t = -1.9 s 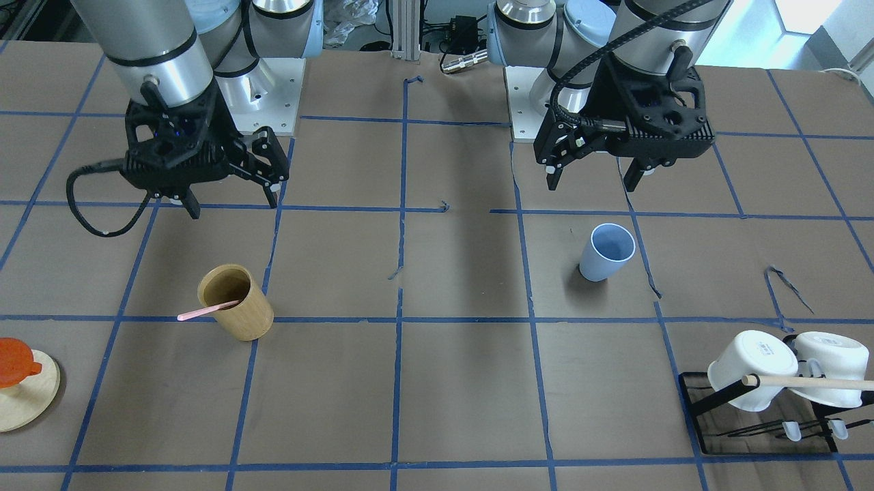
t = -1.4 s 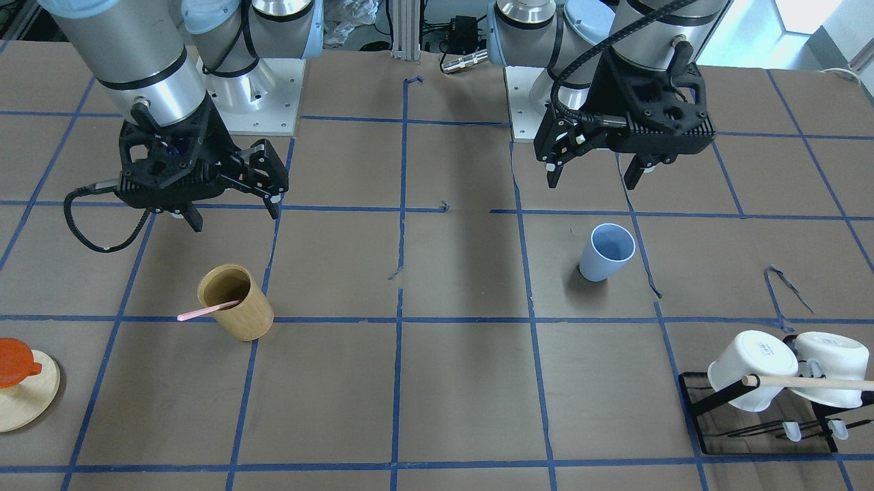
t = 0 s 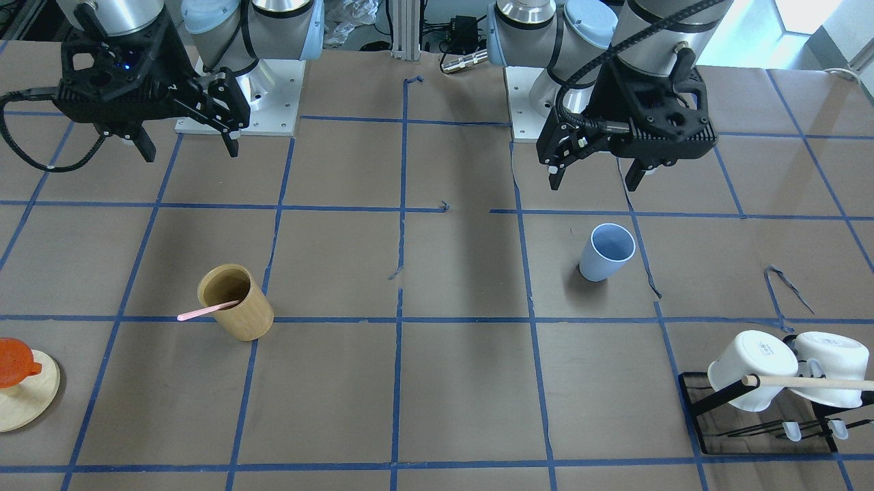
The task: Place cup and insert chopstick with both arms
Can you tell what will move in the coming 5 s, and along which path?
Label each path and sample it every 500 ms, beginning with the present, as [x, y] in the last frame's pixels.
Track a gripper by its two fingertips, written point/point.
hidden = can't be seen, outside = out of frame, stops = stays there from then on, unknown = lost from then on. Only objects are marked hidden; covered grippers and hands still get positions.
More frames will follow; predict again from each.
light blue cup: [606, 252] [606, 252] [605, 253] [595, 258] [585, 264] [569, 272] [502, 307] [435, 341] [406, 355] [397, 357] [387, 360]
pink chopstick: [210, 310] [210, 310] [210, 310] [210, 310] [210, 310] [210, 310] [210, 310] [210, 310] [203, 301] [193, 287] [182, 274]
robot's left gripper: [624, 187]/[555, 186] [621, 225]/[563, 225] [605, 230]/[557, 233] [595, 233]/[566, 236] [591, 243]/[589, 244] [553, 254]/[551, 255] [467, 273]/[465, 274] [412, 328]/[410, 329] [378, 342]/[374, 343] [397, 351]/[358, 364] [471, 309]/[406, 320]
robot's right gripper: [234, 155]/[157, 159] [231, 172]/[156, 175] [231, 209]/[158, 212] [231, 229]/[161, 232] [214, 271]/[145, 269] [220, 334]/[156, 328] [229, 327]/[168, 322] [224, 314]/[176, 311] [208, 316]/[195, 315] [196, 313]/[190, 312] [170, 279]/[163, 279]

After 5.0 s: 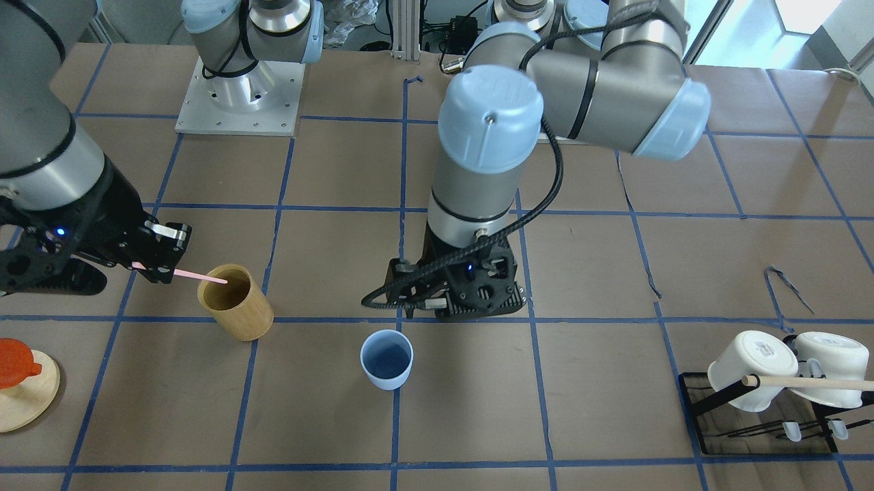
pink chopstick: [182, 273] [256, 293] [331, 313] [354, 323] [366, 332] [376, 344] [371, 381] stops
robot's left gripper: [475, 303]/[411, 313] [542, 209]/[476, 208] [590, 186]/[521, 181] [592, 182]/[524, 176] stops
robot's right gripper: [169, 277]/[162, 276] [229, 273]/[222, 272] [325, 309]/[318, 308] [366, 331]/[360, 331] [370, 335]/[364, 334] [372, 338]/[365, 337] [389, 335]/[329, 329] [273, 299]/[211, 283] [194, 251]/[133, 232] [164, 230]/[84, 221] [173, 197]/[96, 191]

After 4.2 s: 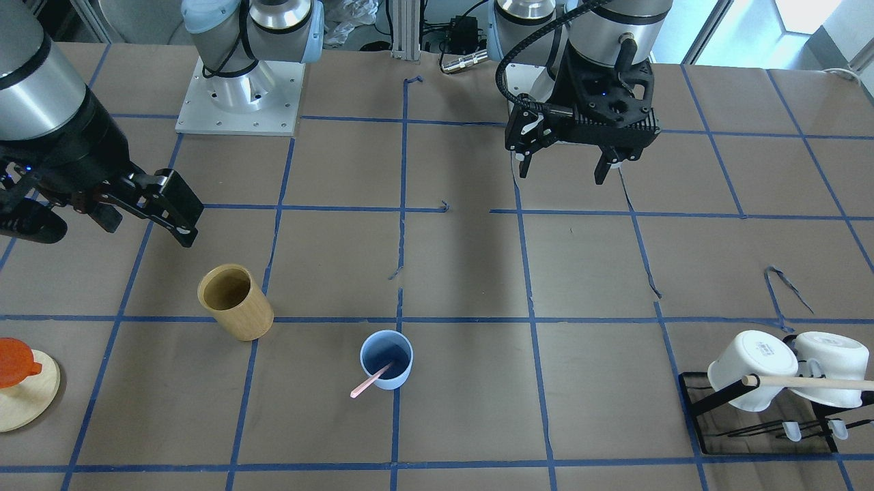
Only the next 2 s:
robot's right gripper: [187, 240]/[120, 227] [154, 218]/[75, 209] [189, 189]/[109, 184] [234, 189]/[156, 189] [244, 189]/[166, 194]

